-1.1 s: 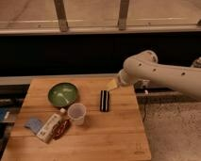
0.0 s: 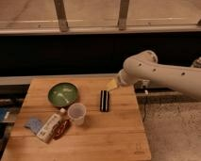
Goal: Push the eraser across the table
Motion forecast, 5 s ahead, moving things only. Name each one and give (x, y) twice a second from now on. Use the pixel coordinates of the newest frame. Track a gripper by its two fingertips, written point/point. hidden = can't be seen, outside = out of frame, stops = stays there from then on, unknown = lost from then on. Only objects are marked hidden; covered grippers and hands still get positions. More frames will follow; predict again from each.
black and white striped eraser: (105, 101) (105, 101) (105, 101) (105, 101) (105, 101) (105, 101) (105, 101) (105, 101) (103, 100) (95, 99) (86, 98)
robot's right gripper: (108, 90)/(127, 83) (108, 90)/(127, 83) (108, 90)/(126, 84) (113, 88)/(121, 86) (116, 91)/(117, 90) (115, 92)/(116, 92) (112, 97)/(113, 96) (110, 101)/(112, 100) (110, 103)/(111, 103) (100, 100)/(101, 100) (85, 98)/(86, 97)

